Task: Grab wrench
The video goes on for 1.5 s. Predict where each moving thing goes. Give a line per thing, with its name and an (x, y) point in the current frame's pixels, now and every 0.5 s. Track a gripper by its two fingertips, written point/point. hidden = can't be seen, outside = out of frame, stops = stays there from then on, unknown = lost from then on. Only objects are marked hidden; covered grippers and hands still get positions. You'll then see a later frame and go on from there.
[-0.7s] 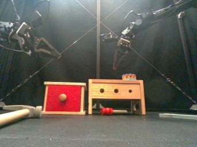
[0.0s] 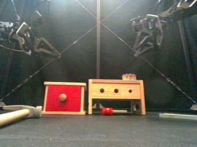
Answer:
robot's right gripper: (134, 46)/(137, 55) (160, 63)/(165, 73) (184, 96)/(190, 99) (195, 116)/outside

